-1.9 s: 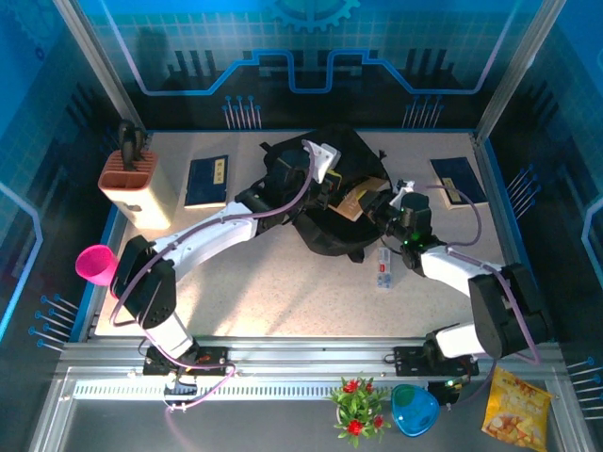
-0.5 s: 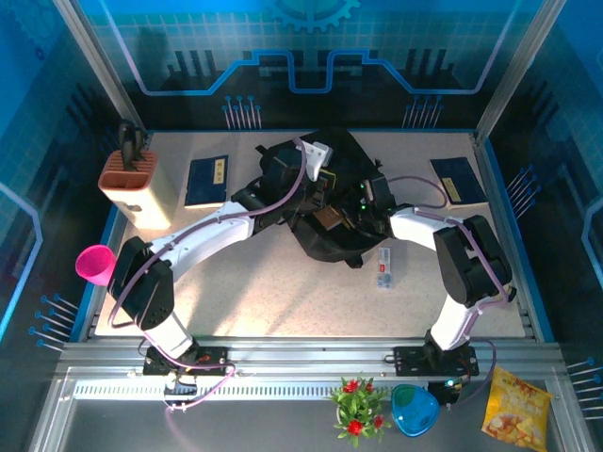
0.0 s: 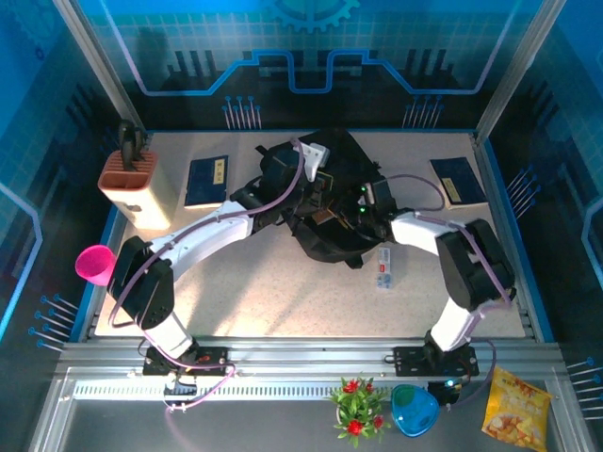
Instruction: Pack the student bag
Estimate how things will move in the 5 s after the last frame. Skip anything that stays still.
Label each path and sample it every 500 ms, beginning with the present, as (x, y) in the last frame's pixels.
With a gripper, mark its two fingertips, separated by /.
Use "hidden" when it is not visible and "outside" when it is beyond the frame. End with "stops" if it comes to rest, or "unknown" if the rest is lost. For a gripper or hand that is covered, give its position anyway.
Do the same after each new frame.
dark blue book: (206, 182) (206, 182) (206, 182) (206, 182) (209, 188) (229, 220) (256, 249) (251, 248) stops
left gripper: (332, 180)/(330, 187) (338, 198)/(331, 215) (271, 173)/(266, 192) (250, 173)/(219, 192) (252, 184)/(217, 204) (269, 214)/(233, 238) (290, 244)/(253, 269) (272, 241)/(239, 267) (253, 239)/(225, 264) (242, 238)/(219, 263) (245, 241)/(224, 263)
right gripper: (332, 202)/(343, 223) (370, 188)/(379, 203) (369, 186)/(379, 202) (366, 187)/(376, 203) (364, 189)/(375, 205) (350, 195)/(362, 211) (320, 207)/(333, 222) (294, 219)/(305, 231) (269, 230)/(276, 239) (254, 236)/(260, 243) (257, 234)/(262, 241)

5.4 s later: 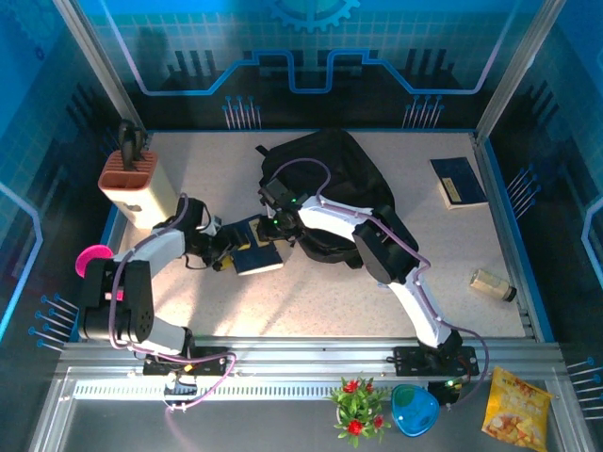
dark blue book: (253, 245) (251, 242) (243, 234) (242, 208) (264, 185) (275, 183) (277, 182) (319, 179) (388, 173) (409, 185) (430, 196)
left gripper: (247, 243)/(228, 264) (244, 240)/(233, 254) (236, 233)/(231, 241) (234, 212)/(231, 216) (257, 193)/(254, 197) (270, 190)/(267, 195) (272, 186)/(268, 199) (301, 191)/(293, 208) (347, 202)/(336, 218) (365, 216)/(347, 228) (383, 229)/(358, 237)
right gripper: (259, 233)/(264, 239) (260, 231)/(264, 239) (267, 219)/(278, 230) (286, 199)/(304, 218) (296, 195)/(309, 218) (290, 194)/(298, 213) (290, 195)/(294, 206) (328, 193)/(331, 199) (392, 187)/(395, 192) (410, 198)/(413, 202) (429, 208)/(432, 213)

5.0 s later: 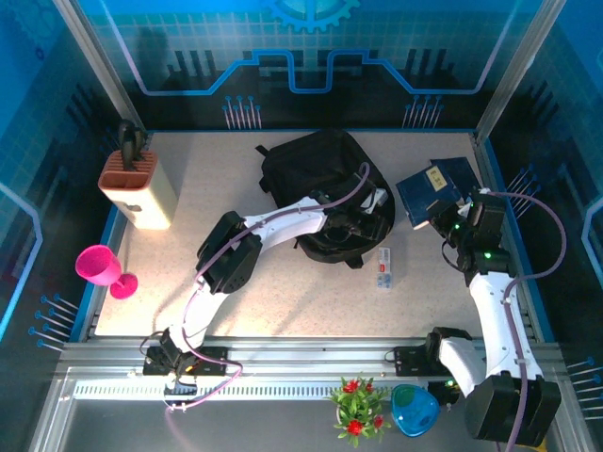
black backpack: (328, 195) (328, 195) (328, 195) (328, 195) (326, 195) (324, 195) (325, 198) (325, 200) (325, 202) (319, 202) (312, 202)
dark blue book: (430, 196) (431, 201) (419, 205) (375, 218) (354, 209) (338, 206) (333, 205) (327, 204) (322, 203) (312, 199) (302, 195)
left gripper: (383, 229)/(358, 237) (374, 219)/(364, 224) (360, 186)/(357, 191) (361, 174)/(358, 179) (361, 173)/(358, 178) (360, 173)/(357, 177) (354, 170)/(352, 175) (348, 167)/(346, 172) (342, 166)/(340, 171) (328, 176)/(321, 186) (314, 186)/(302, 201)
right gripper: (429, 208)/(432, 213) (431, 213)/(434, 218) (422, 217)/(425, 222) (386, 226)/(388, 231) (364, 217)/(367, 222) (348, 215)/(351, 221) (345, 212)/(351, 223) (342, 209)/(351, 224) (342, 204)/(354, 224) (366, 191)/(384, 212) (390, 177)/(413, 199)

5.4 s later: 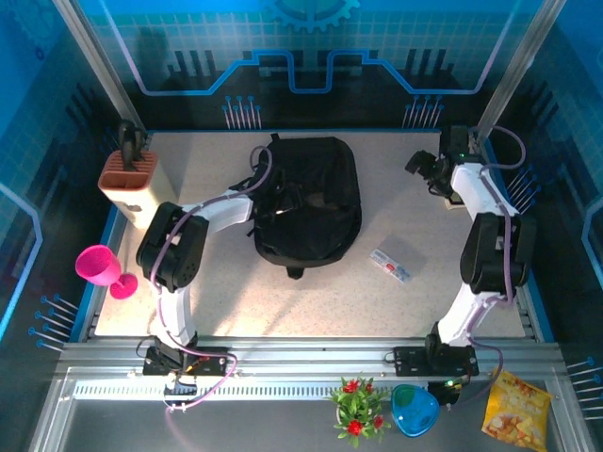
dark blue book: (459, 182) (458, 182) (456, 183) (434, 200) (422, 221) (418, 229) (414, 236) (412, 239) (413, 237) (410, 234) (406, 231)
left gripper: (303, 193)/(288, 212) (294, 183)/(282, 203) (292, 188)/(281, 208) (296, 188)/(284, 208) (299, 187)/(286, 207) (319, 190)/(305, 210) (341, 194)/(326, 212) (365, 204)/(346, 219) (394, 226)/(368, 235) (393, 229)/(370, 238) (389, 231)/(370, 239)
right gripper: (407, 167)/(434, 190) (418, 154)/(443, 177) (415, 158)/(444, 182) (401, 184)/(427, 209) (389, 198)/(418, 225) (390, 210)/(417, 234) (392, 222)/(417, 243) (399, 234)/(419, 251) (416, 247)/(428, 258) (415, 245)/(425, 257) (413, 242)/(422, 254)

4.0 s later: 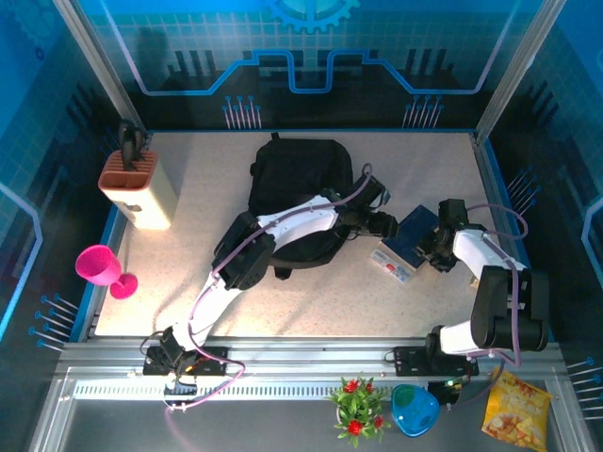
dark blue book: (413, 237) (409, 234) (406, 231) (403, 225) (396, 214) (364, 191) (317, 158) (295, 150) (299, 152) (330, 162) (378, 179)
left gripper: (396, 227)/(369, 236) (392, 229)/(370, 238) (389, 231)/(370, 239) (389, 230)/(373, 237) (386, 220)/(376, 226) (358, 203)/(353, 207) (312, 181)/(309, 186) (300, 174)/(298, 178) (299, 174)/(295, 181) (298, 190)/(291, 209) (320, 237)/(305, 247)
right gripper: (417, 248)/(429, 259) (415, 245)/(425, 256) (413, 242)/(421, 254) (409, 239)/(417, 251) (403, 231)/(416, 247) (384, 212)/(400, 232) (347, 187)/(356, 210) (314, 171)/(318, 192) (313, 168)/(316, 183) (340, 177)/(343, 183) (383, 195)/(386, 200)

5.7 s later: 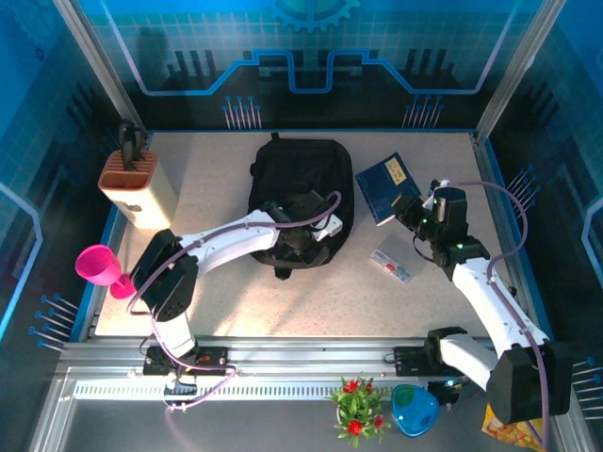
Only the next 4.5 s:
black backpack: (301, 203) (301, 203) (303, 202) (314, 201) (318, 201) (321, 205) stops
dark blue book: (388, 188) (391, 188) (405, 196) (392, 212) (364, 218) (344, 209) (331, 204) hidden hidden hidden
left gripper: (321, 261)/(301, 255) (319, 258)/(309, 257) (319, 234)/(314, 236) (342, 196)/(338, 199) (355, 180)/(351, 184) (356, 177)/(352, 182) (352, 173)/(348, 178) (332, 181)/(325, 189) (304, 193)/(293, 207) (276, 206)/(261, 225)
right gripper: (394, 202)/(397, 207) (396, 203)/(399, 208) (408, 212)/(411, 216) (399, 223)/(402, 228) (374, 224)/(377, 229) (353, 218)/(356, 222) (340, 212)/(343, 217) (342, 216)/(348, 223) (351, 222)/(361, 233) (359, 229)/(373, 244)

